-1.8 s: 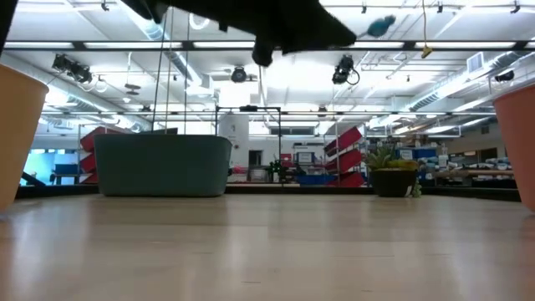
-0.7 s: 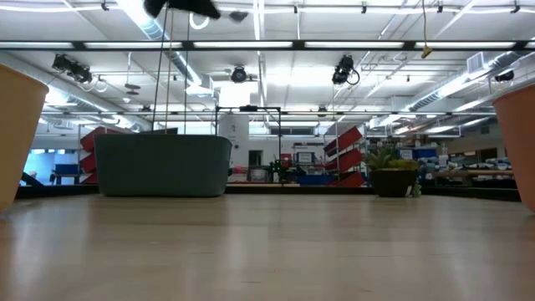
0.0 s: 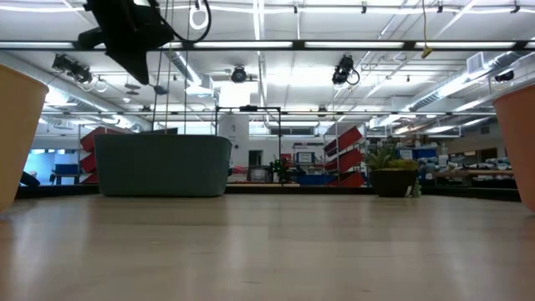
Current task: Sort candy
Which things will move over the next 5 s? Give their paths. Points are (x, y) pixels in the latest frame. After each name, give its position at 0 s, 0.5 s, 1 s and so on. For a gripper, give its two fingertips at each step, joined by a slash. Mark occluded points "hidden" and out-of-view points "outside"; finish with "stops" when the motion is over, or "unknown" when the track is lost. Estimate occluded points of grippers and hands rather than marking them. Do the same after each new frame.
teal lollipop: (159, 89) (136, 102) (127, 112) (130, 121) (135, 130) hidden hidden hidden hidden hidden hidden
robot's left gripper: (147, 84)/(147, 84) (125, 95)/(125, 95) (117, 104)/(117, 104) (121, 112)/(121, 112) (128, 122)/(128, 122) (127, 136)/(127, 136) (130, 140)/(130, 141) (128, 139)/(131, 141) (134, 131)/(137, 134) (179, 87)/(183, 87) (168, 40)/(170, 35)

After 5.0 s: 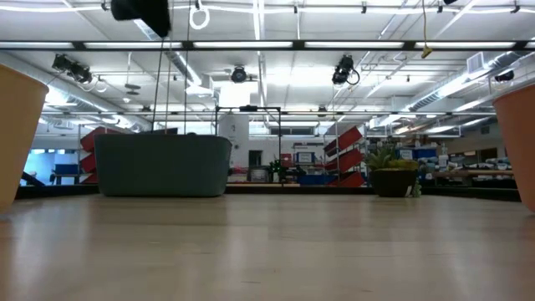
yellow-orange plastic bin: (16, 134) (16, 134) (16, 134) (16, 134) (16, 134) (16, 134) (20, 135) (31, 137) (41, 139) (49, 140) (49, 140)
robot's left gripper: (168, 40)/(170, 35) outside outside outside outside outside outside (15, 113)/(15, 113) (53, 113)/(53, 113) (88, 112)/(88, 112) (108, 109)/(108, 109)

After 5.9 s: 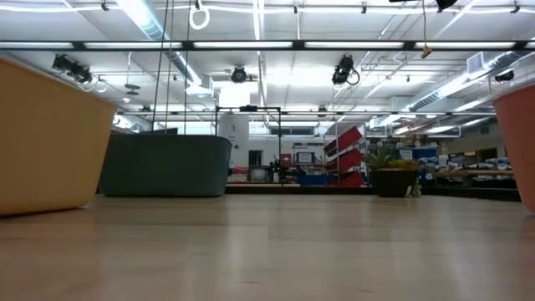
yellow-orange plastic bin: (49, 140) (51, 141) (53, 141) (56, 141) (58, 142) stops
robot's left gripper: outside outside outside outside outside outside outside outside outside (208, 36)/(208, 36) (209, 77)/(209, 77)
robot's right gripper: outside outside outside outside outside outside (316, 19)/(316, 22) (280, 54)/(280, 54) (264, 76)/(264, 76) (270, 66)/(270, 66) (311, 34)/(311, 34)

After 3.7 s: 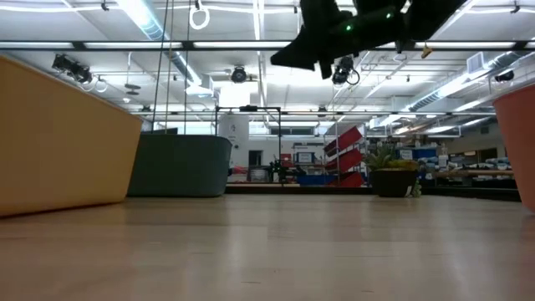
dark teal plastic bin: (162, 165) (162, 165) (162, 165) (162, 165) (162, 165) (162, 165) (162, 165) (163, 165) (168, 165) (183, 164) (192, 162)
robot's left gripper: outside outside (208, 52)/(208, 52) (222, 91)/(222, 91) (224, 103)/(224, 103) (218, 127)/(218, 127) (219, 131)/(219, 131) (213, 145)/(213, 145) (218, 147)/(218, 147) (222, 145)/(222, 145) (220, 142)/(220, 142)
robot's right gripper: (271, 60)/(271, 60) (258, 81)/(258, 81) (290, 55)/(290, 55) (317, 28)/(317, 28) (323, 19)/(323, 19) (331, 7)/(331, 8) outside outside (336, 4)/(336, 4) stops

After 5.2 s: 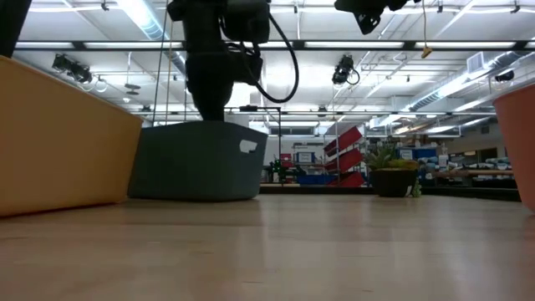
dark teal plastic bin: (195, 161) (201, 160) (208, 159) (217, 157) (224, 153) (227, 148) (230, 143) stops
robot's left gripper: (220, 140)/(220, 140) (237, 134)/(237, 134) (247, 129)/(247, 129) (253, 118)/(253, 118) (256, 107)/(256, 107) (239, 91)/(239, 91) (191, 89)/(191, 89) (190, 60)/(190, 60) (185, 28)/(185, 28) (160, 62)/(160, 62) (163, 65)/(163, 65)
robot's right gripper: (337, 4)/(337, 4) (337, 4)/(337, 4) (338, 7)/(338, 7) (338, 8)/(338, 8) (338, 8)/(338, 8) (338, 8)/(338, 8) (338, 8)/(338, 8) (325, 42)/(325, 42) (321, 75)/(321, 75) (336, 29)/(336, 29) (339, 23)/(339, 23)

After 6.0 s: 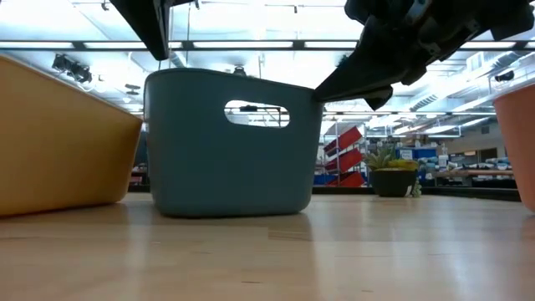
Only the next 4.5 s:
dark teal plastic bin: (232, 144) (231, 146) (231, 146) (230, 146) (230, 147) (231, 148) (233, 148) (236, 148) (240, 148) (242, 148)
robot's left gripper: (163, 61)/(163, 61) (147, 82)/(147, 82) (154, 95)/(154, 95) (158, 105)/(158, 105) (175, 102)/(175, 102) (199, 92)/(199, 92) (205, 77)/(205, 77) (232, 50)/(232, 50) (211, 54)/(211, 54) (155, 97)/(155, 97)
robot's right gripper: (315, 98)/(315, 98) (314, 51)/(314, 51) (300, 60)/(300, 60) (300, 86)/(300, 86) (308, 103)/(308, 103) (319, 61)/(319, 61) (336, 15)/(336, 15) outside (338, 88)/(338, 88) (322, 100)/(322, 100)

